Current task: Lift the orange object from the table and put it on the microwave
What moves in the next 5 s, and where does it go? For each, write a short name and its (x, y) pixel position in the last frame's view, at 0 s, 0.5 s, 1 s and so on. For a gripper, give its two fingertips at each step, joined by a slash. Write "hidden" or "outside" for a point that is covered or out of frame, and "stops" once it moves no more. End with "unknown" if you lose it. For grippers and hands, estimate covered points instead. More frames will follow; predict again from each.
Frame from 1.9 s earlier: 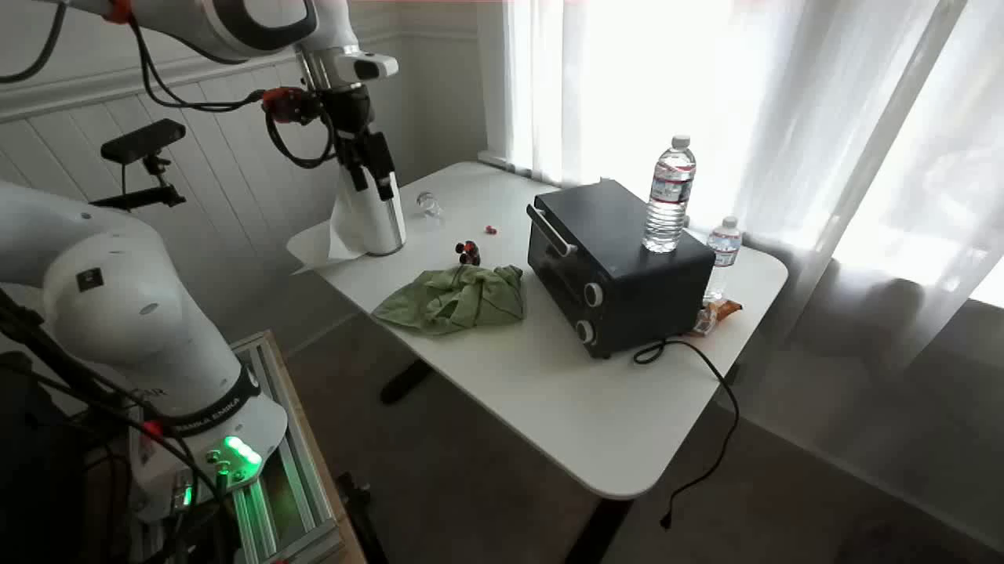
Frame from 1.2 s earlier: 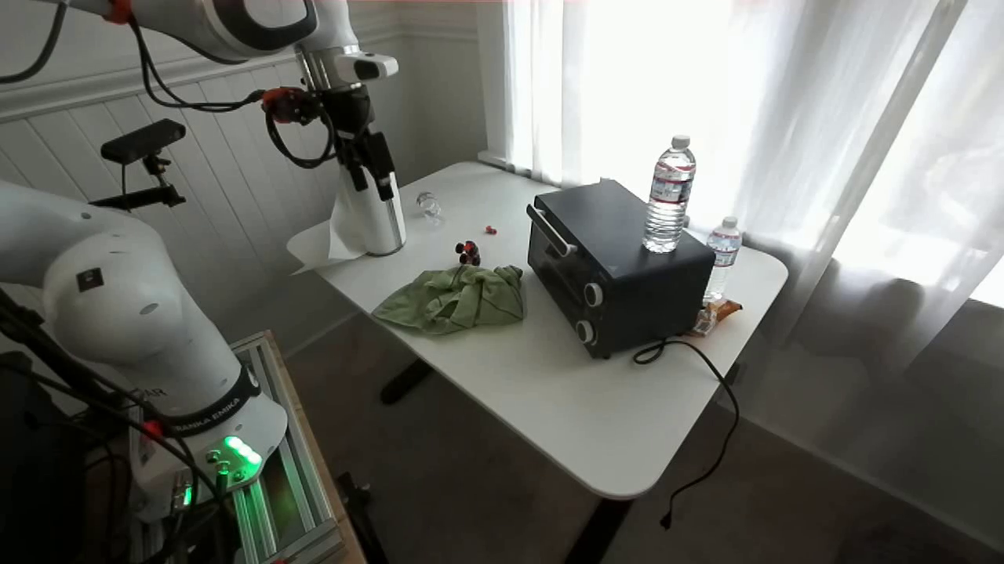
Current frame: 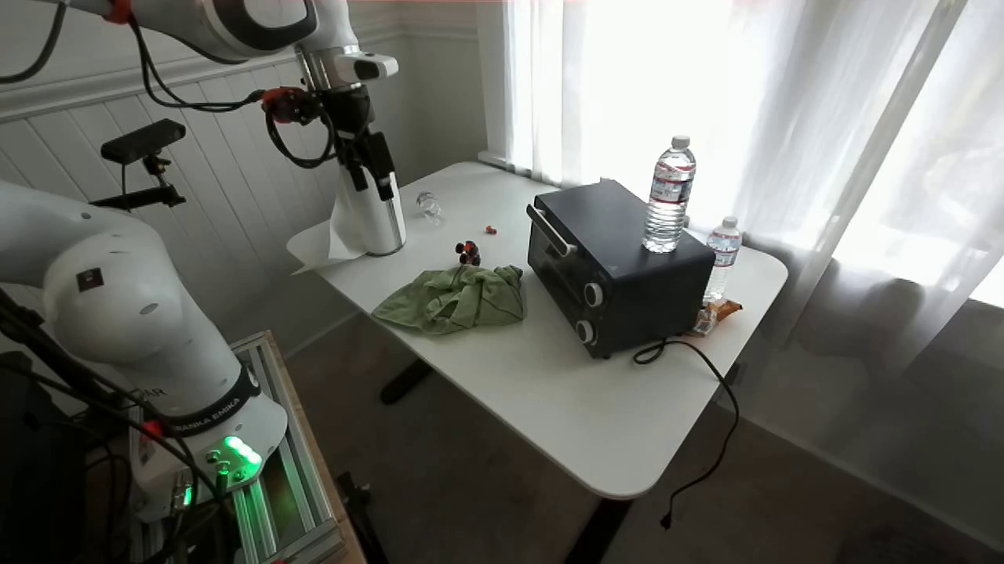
gripper: (389, 198)/(365, 190) (388, 190)/(364, 184) (396, 168)/(368, 164) (433, 166)/(407, 157) (448, 175)/(433, 158) (450, 172)/(435, 156) (461, 184)/(454, 165) (468, 202)/(474, 185) (471, 212)/(485, 197) (473, 211)/(486, 196) (476, 222)/(491, 208)

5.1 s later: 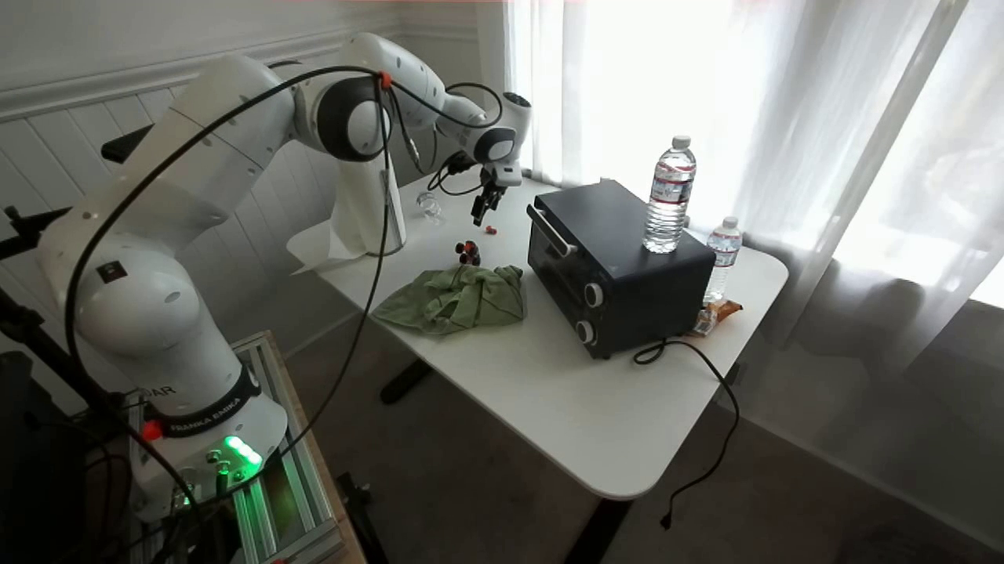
small orange object: (491, 230) (491, 230) (491, 230) (491, 230) (491, 230) (497, 216) (503, 202) (511, 185) (521, 166) (537, 167) (558, 201)
gripper: (478, 225)/(492, 211) (481, 231)/(497, 216) (482, 231)/(499, 217) (485, 232)/(497, 223) (487, 232)/(496, 225) (490, 228)/(495, 224) (497, 212)/(502, 208) (513, 180)/(519, 176) (519, 165)/(525, 162) (534, 171)/(542, 167) (555, 207)/(564, 203)

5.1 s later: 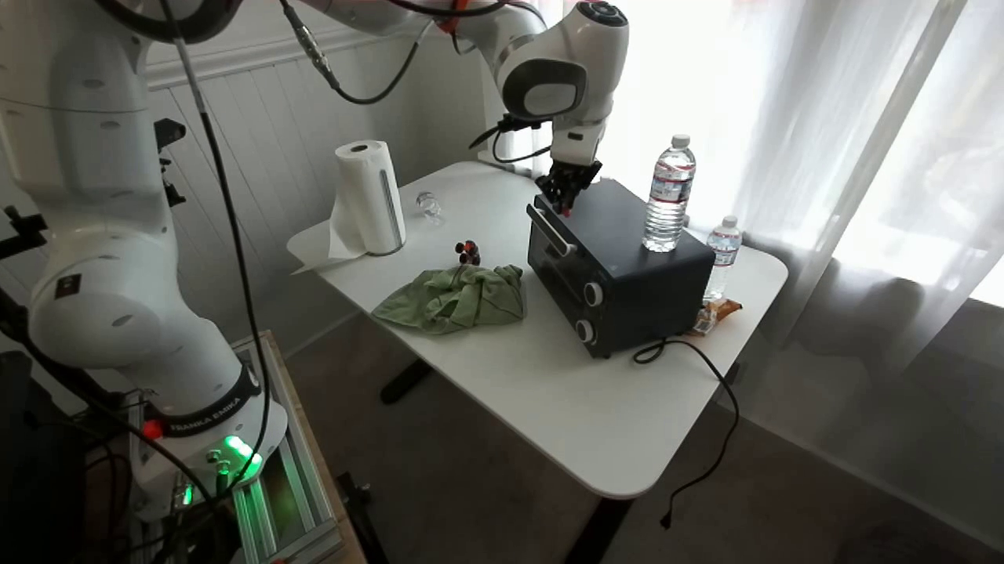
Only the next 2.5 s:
gripper: (557, 212)/(567, 208) (560, 215)/(569, 210) (566, 214)/(575, 209) (562, 215)/(582, 201) (538, 202)/(561, 177) (508, 182)/(518, 161)

